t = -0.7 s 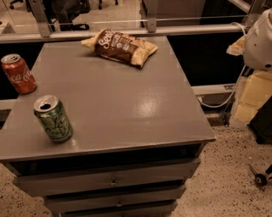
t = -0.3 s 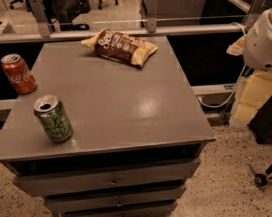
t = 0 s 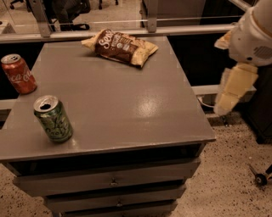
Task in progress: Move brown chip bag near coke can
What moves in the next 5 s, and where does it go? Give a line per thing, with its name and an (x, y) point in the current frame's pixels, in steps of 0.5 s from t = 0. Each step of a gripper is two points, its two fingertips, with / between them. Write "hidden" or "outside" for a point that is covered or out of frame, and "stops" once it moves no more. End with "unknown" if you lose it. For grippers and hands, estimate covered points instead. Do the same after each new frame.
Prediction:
brown chip bag: (120, 48) (120, 48) (120, 48) (120, 48) (120, 48) (120, 48) (120, 48) (120, 46) (121, 41) (120, 36) (119, 28)
robot gripper with yellow fingers: (220, 113)/(218, 105) (188, 90)/(186, 83) (162, 72)/(161, 65) (156, 71)/(154, 64) (140, 68)/(139, 61) (132, 64)/(132, 56) (127, 60)/(129, 51) (127, 53)/(130, 46) (131, 44)/(133, 40) (133, 36)/(135, 34) (132, 28)/(135, 27)

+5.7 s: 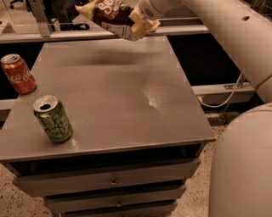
brown chip bag: (118, 19) (95, 24) (80, 33) (70, 42) (67, 47) (63, 51) (61, 54) (60, 59) stops
robot gripper with yellow fingers: (131, 19)/(134, 18) (111, 22)/(114, 21) (95, 30)/(99, 28) (84, 38)/(88, 36) (80, 43)/(85, 41) (76, 47)/(80, 44) (73, 50)/(78, 47) (68, 61)/(75, 49) (63, 71)/(71, 55) (79, 59)/(83, 47) (105, 36)/(107, 29)

